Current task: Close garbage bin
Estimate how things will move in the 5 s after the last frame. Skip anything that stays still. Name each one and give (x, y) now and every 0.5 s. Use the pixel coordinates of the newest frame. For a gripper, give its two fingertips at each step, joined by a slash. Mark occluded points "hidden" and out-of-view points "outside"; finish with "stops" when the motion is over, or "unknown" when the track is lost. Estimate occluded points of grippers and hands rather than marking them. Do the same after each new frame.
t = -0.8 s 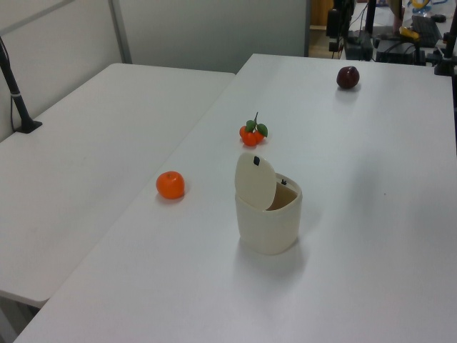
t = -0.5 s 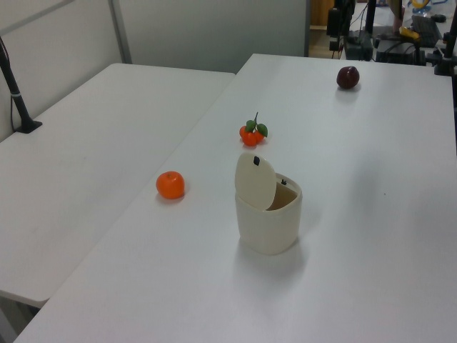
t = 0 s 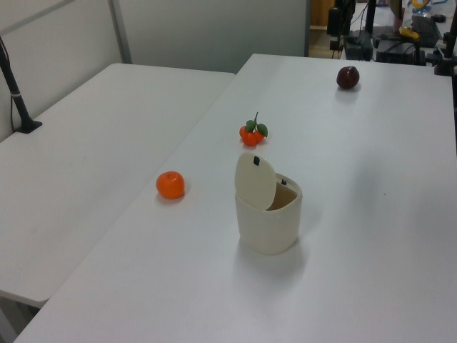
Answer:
gripper: (345, 36)/(335, 50) (342, 44)/(338, 51) (339, 49)/(339, 49) (309, 67)/(309, 67) (263, 100)/(263, 100) (238, 134)/(238, 134) (243, 157)/(243, 157) (257, 173)/(257, 173) (270, 172)/(270, 172) (278, 180)/(278, 181) (278, 184)/(278, 184)

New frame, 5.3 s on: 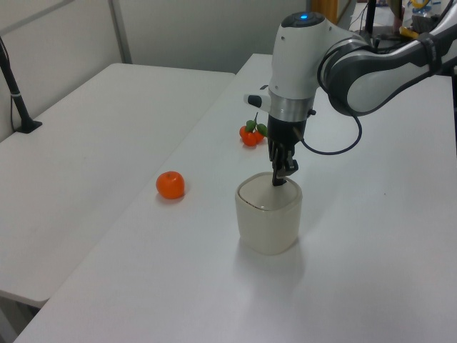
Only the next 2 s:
gripper: (278, 184)/(278, 184) (284, 163)/(284, 163) (310, 91)/(310, 91) (341, 53)/(341, 54) (348, 45)/(341, 56)

